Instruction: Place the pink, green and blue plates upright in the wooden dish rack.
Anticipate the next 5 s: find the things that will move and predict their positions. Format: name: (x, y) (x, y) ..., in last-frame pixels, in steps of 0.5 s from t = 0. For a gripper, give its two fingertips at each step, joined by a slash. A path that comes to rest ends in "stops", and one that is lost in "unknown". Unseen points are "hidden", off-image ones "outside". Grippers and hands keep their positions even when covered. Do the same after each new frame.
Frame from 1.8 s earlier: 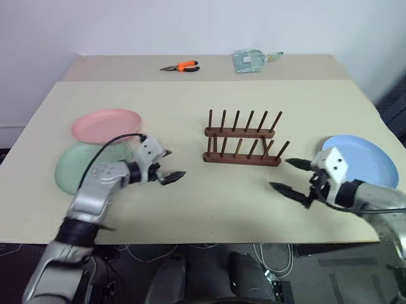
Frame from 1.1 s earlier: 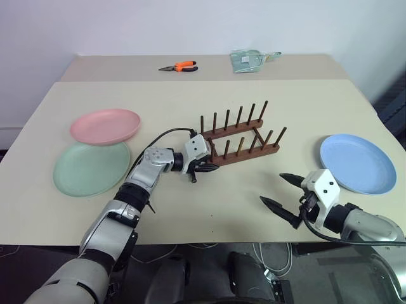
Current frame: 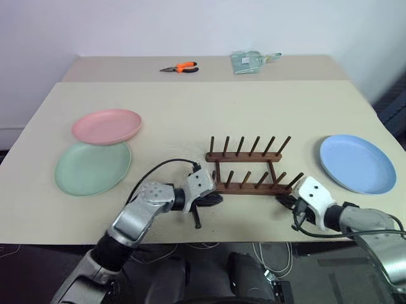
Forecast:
wooden dish rack: (251, 170) (246, 146) (244, 134) stops
pink plate: (105, 127) (105, 127) (106, 125) (115, 116) (133, 93) (220, 74) (272, 60) (282, 76) (286, 90) (282, 109) (282, 109)
left gripper: (223, 199)/(217, 191) (206, 169)/(194, 159) (168, 129)/(147, 119) (131, 128)/(118, 121) (107, 107)/(101, 106) (182, 80)/(179, 81) (163, 58)/(147, 63) (203, 140)/(189, 129) (218, 166)/(206, 149) (152, 127)/(124, 123) (74, 144)/(49, 146)
right gripper: (276, 198)/(281, 193) (264, 181)/(274, 169) (253, 179)/(268, 155) (251, 177)/(266, 152) (251, 166)/(265, 139) (233, 124)/(237, 125) (257, 95)/(262, 94) (279, 84)/(285, 82) (292, 77)/(297, 77) (308, 44)/(345, 18) (209, 170)/(215, 131)

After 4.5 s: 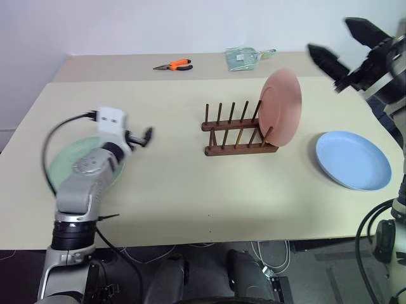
green plate: (91, 166) (90, 166) (87, 164) (87, 162) (124, 135) (176, 106) (216, 79) (246, 75) (261, 80) (256, 97) (253, 109)
left gripper: (152, 127)/(124, 123) (74, 144)/(49, 146) (68, 147)/(45, 155) (64, 161)/(48, 169) (93, 137)/(87, 140) (140, 98)/(136, 99) (154, 104)/(139, 102) (188, 144)/(171, 134) (212, 164)/(197, 151) (211, 166)/(196, 152) (214, 169)/(199, 154)
right gripper: (308, 44)/(345, 18) (209, 170)/(215, 131) (205, 180)/(210, 143) (203, 186)/(207, 149) (199, 172)/(205, 134) (198, 140)/(203, 126) (217, 106)/(223, 106) (243, 90)/(249, 89) (258, 80)/(263, 80) (255, 85)/(260, 84) (304, 101)/(328, 95)

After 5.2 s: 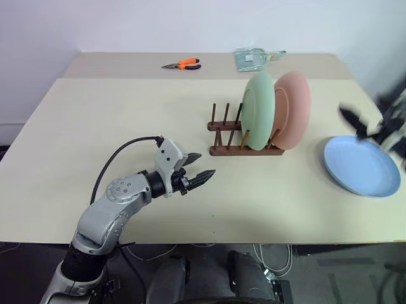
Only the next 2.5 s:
blue plate: (356, 163) (339, 114) (318, 51) (263, 27) (243, 59) (223, 91)
left gripper: (216, 170)/(202, 155) (215, 169)/(202, 154) (213, 167)/(199, 152) (203, 167)/(190, 153) (191, 167)/(177, 154) (178, 167)/(164, 155)
right gripper: (340, 108)/(377, 98) (320, 99)/(342, 90) (315, 37)/(329, 34) (280, 6)/(287, 6) (251, 37)/(257, 37) (222, 68)/(227, 68)

